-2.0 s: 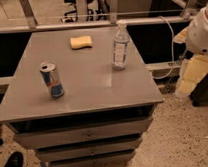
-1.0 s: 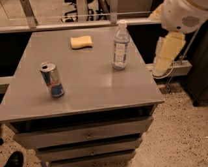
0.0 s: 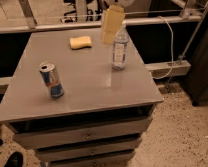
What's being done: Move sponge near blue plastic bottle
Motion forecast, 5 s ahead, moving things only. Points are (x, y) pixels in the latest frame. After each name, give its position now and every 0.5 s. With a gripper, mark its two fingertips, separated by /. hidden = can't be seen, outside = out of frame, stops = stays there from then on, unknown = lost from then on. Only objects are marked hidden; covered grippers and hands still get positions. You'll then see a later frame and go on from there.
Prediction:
robot gripper: (106, 47)/(103, 0) (97, 48)/(96, 3) (87, 48)/(89, 6) (81, 49)/(84, 11) (74, 50)/(78, 17) (69, 52)/(74, 22) (68, 56)/(75, 26) (66, 57)/(75, 28) (67, 55)/(74, 32) (69, 52)/(73, 36) (70, 48)/(73, 38)

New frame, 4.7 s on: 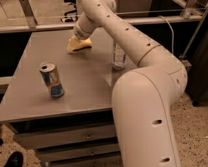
yellow sponge: (81, 44) (80, 42) (80, 41) (76, 34) (78, 15) (81, 1) hidden hidden (145, 3) (137, 24) (132, 39)
robot gripper: (69, 51)/(73, 38) (70, 46)/(73, 37) (71, 42)/(73, 37) (67, 36)/(69, 30) (69, 18)/(71, 13) (73, 3)/(75, 0) outside outside (143, 7)/(142, 2) (137, 30)/(135, 25) (134, 45)/(132, 40)

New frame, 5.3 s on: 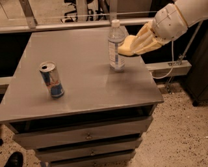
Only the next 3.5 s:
yellow sponge: (130, 46) (130, 52) (131, 56) (131, 60) (130, 64) (131, 69) (134, 74) (134, 74)
robot gripper: (133, 52)/(131, 47) (134, 58)/(132, 53) (136, 64)/(134, 58) (135, 67)/(133, 62) (134, 71)/(132, 66) (135, 77)/(130, 66) (139, 86)/(127, 58) (147, 92)/(129, 48)

